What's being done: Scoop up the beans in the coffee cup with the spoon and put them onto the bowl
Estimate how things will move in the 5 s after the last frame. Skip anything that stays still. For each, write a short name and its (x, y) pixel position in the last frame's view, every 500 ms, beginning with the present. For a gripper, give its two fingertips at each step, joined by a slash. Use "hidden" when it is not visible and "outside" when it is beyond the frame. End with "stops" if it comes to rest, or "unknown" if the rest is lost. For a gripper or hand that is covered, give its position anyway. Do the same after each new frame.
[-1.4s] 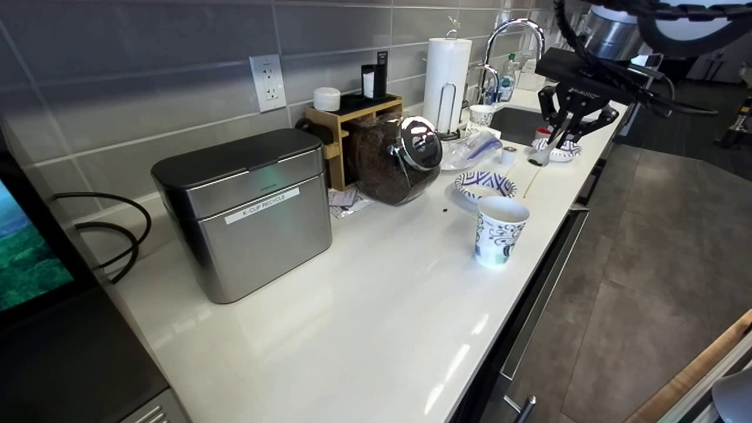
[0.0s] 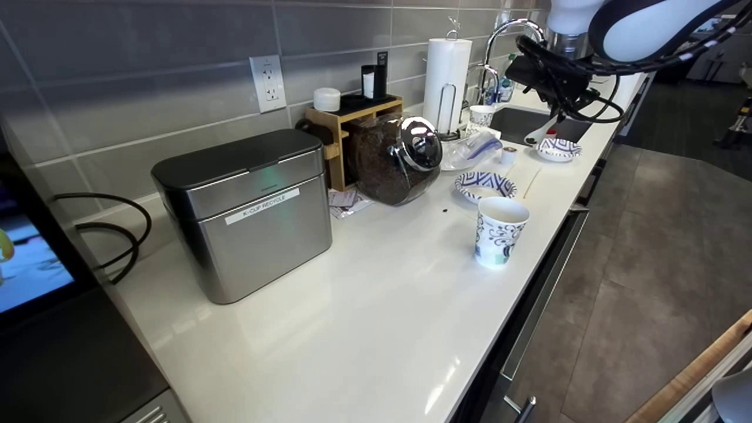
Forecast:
white plastic spoon: (544, 129) (546, 127) (548, 126) hidden hidden hidden hidden hidden hidden (531, 110) (536, 125)
gripper: (559, 119)/(554, 116) (562, 112)/(557, 110) (566, 104)/(560, 102) (563, 97)/(558, 95) (562, 91)/(557, 89) (554, 84)/(549, 81) (550, 76)/(545, 73) (548, 56)/(543, 53) (544, 78)/(539, 76) (551, 89)/(546, 86) (548, 119)/(543, 116)

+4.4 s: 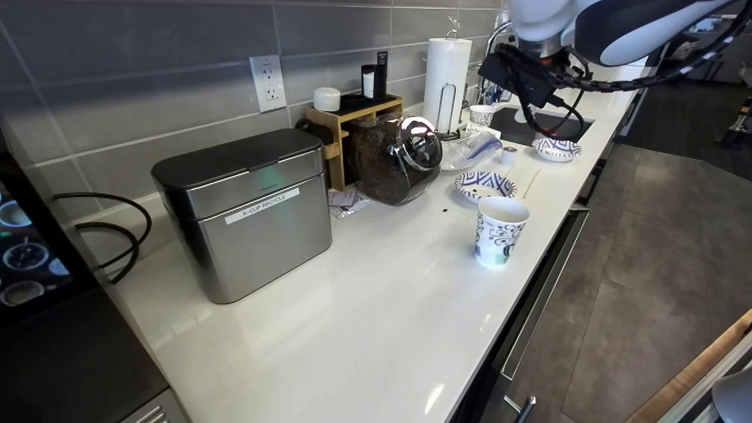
white plastic spoon: (530, 108) (535, 120) (542, 146) (563, 159) (580, 170) (565, 178) (543, 193) (533, 206) (531, 214) stops
gripper: (552, 86)/(547, 83) (548, 112)/(544, 109) (546, 150)/(542, 147) (559, 172)/(552, 170) (586, 176)/(579, 175) (568, 179)/(562, 178) (548, 195)/(543, 193) (540, 205)/(531, 202) (552, 205)/(522, 193) (563, 182)/(523, 170) (583, 153)/(543, 147)

